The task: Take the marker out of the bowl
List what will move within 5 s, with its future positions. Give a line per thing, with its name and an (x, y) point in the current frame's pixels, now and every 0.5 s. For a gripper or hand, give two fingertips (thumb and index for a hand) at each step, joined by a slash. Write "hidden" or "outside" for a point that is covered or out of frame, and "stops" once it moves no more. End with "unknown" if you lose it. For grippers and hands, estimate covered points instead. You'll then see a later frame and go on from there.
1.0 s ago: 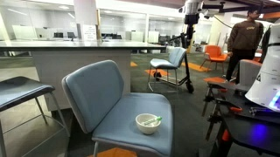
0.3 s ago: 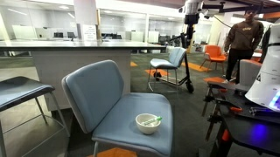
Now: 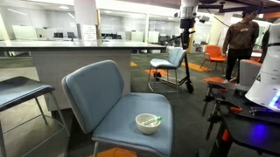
white marker with green cap: (152, 121) (152, 121) (152, 121) (152, 121) (152, 121) (152, 121) (151, 120) (151, 119) (149, 109) (147, 99) (144, 102)
human hand on the left: (225, 55)/(224, 57) (233, 56)/(232, 57) (234, 55)/(232, 57) (228, 54)/(227, 56) (217, 53)/(216, 55) (209, 49)/(207, 50) (198, 37)/(197, 39) (192, 30)/(189, 31) outside outside outside
human hand on the right: outside outside outside outside outside outside (202, 35)/(200, 36) (194, 29)/(193, 30) (192, 31)/(191, 33) (192, 33)/(193, 35) (194, 34)/(195, 35)
gripper: (184, 46)/(184, 49) (166, 66)/(168, 70) (152, 88)/(155, 93) (145, 103)/(148, 109) (144, 114)/(147, 121) (145, 119)/(148, 125) (147, 122)/(150, 127) (147, 124)/(148, 126) (146, 113)/(147, 114) (144, 101)/(145, 102) (141, 104)/(141, 105)

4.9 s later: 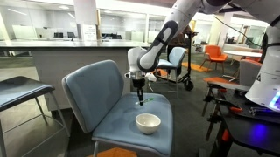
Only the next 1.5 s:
white marker with green cap: (144, 101) (142, 103) (141, 106) (139, 108)
black electric scooter: (182, 68) (184, 68) (189, 68) (194, 68)
human hand on the right: (194, 34)/(195, 35) outside outside (210, 33)/(212, 34)
gripper: (141, 103)/(142, 105) (139, 105)/(139, 107) (137, 105)/(137, 107) (136, 107)/(137, 109)

